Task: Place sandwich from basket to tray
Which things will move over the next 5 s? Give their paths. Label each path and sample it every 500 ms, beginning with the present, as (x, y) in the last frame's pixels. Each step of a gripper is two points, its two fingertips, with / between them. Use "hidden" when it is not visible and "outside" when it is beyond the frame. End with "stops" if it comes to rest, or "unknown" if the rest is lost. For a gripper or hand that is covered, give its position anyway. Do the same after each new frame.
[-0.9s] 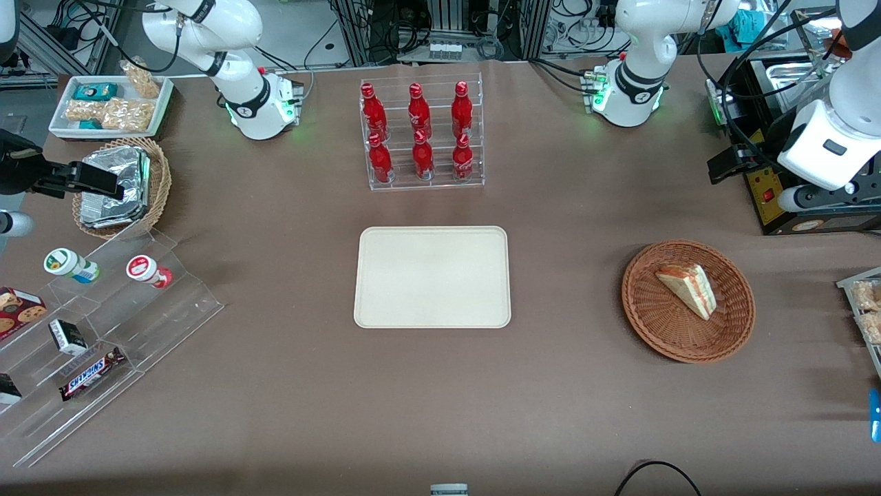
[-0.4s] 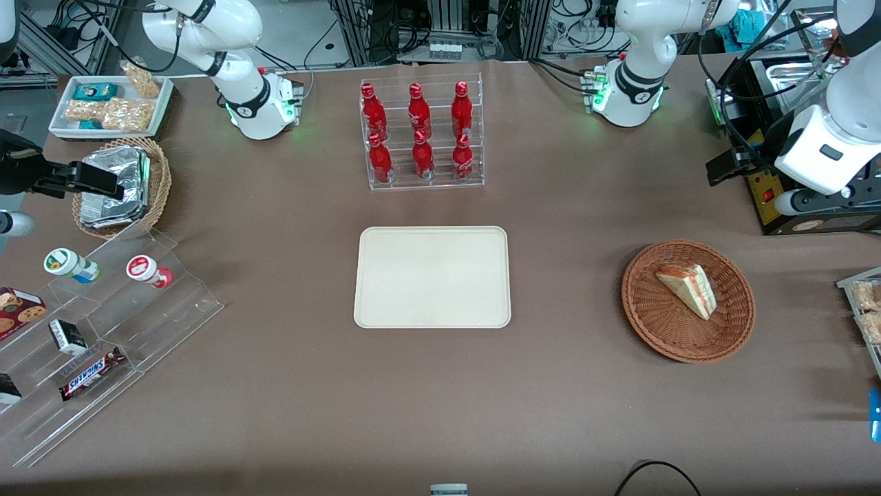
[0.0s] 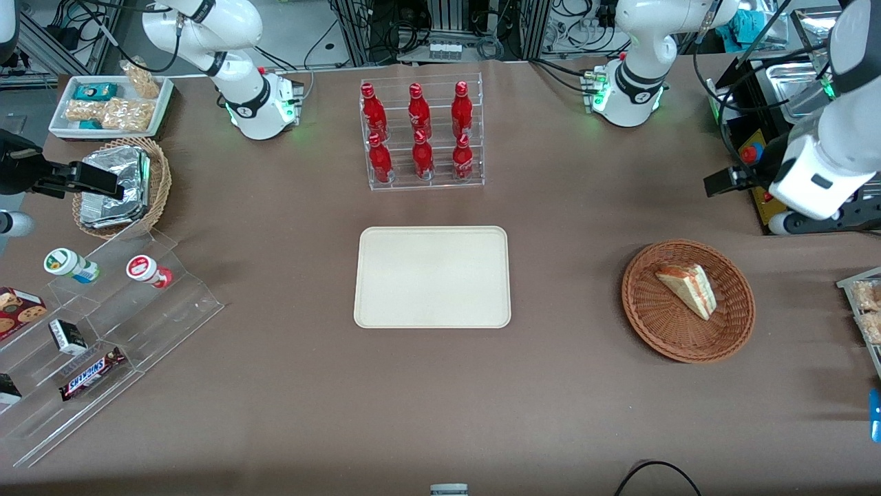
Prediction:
wrapped triangular sandwich: (690, 289) (690, 289) (690, 289) (690, 289) (690, 289) (688, 287) (680, 278) (633, 268) (532, 256) (440, 251) (438, 256)
gripper: (710, 191)/(764, 180) (688, 239)/(731, 224) (675, 268)/(710, 249) (678, 285)/(709, 265) (676, 290)/(705, 269) (676, 288)/(692, 275) (691, 277)/(698, 272) (633, 245)/(640, 244) (518, 221)/(526, 222) (440, 235)/(449, 235) (433, 241)/(444, 242)

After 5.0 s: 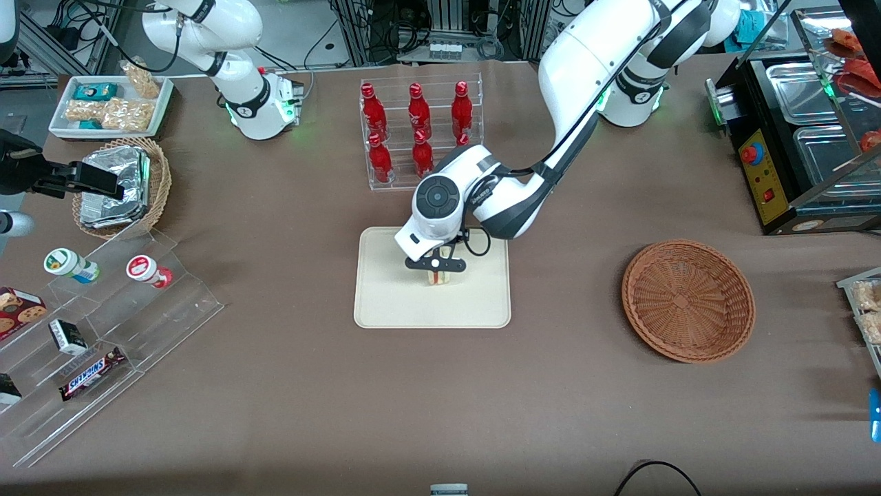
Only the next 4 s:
gripper: (433, 241)/(444, 242) (429, 251)/(448, 251) (418, 253)/(454, 250) (471, 254)/(513, 246) (594, 233)/(643, 224) (692, 191)/(746, 179) (696, 180)/(752, 168) (696, 172)/(752, 160) (690, 174)/(744, 162)

